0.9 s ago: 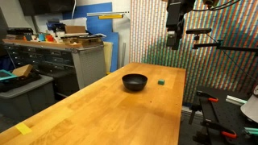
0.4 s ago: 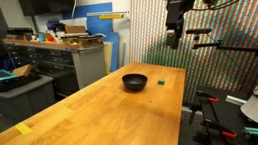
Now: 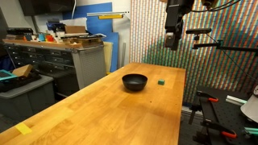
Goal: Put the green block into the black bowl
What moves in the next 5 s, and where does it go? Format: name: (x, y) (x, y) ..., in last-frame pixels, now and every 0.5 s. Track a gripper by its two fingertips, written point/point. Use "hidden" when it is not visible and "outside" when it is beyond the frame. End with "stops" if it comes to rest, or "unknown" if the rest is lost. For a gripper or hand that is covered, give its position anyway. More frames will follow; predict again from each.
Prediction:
gripper: (174, 50)/(169, 48) (167, 48)/(160, 46) (165, 45)/(158, 44) (168, 47)/(161, 49) (169, 51)/(163, 54) (169, 56)/(165, 60) (166, 63)/(163, 67) (165, 70)/(162, 74) (163, 73)/(160, 77) (163, 76)/(159, 80) (162, 78)/(159, 82)

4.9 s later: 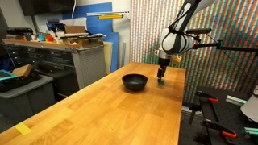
green block: (161, 82) (161, 82) (161, 81) (159, 75) (152, 67) (147, 64) (142, 68) (138, 74) (135, 81) (136, 84) (136, 84)
gripper: (162, 77)/(159, 82) (163, 81)/(161, 84) (163, 81)/(161, 83) (161, 76)/(160, 78) (154, 66)/(152, 68) (149, 64)/(147, 65) (144, 67)/(142, 69) (139, 74)/(137, 76) (137, 81)/(135, 82) (137, 79)/(132, 83) (136, 71)/(128, 73)

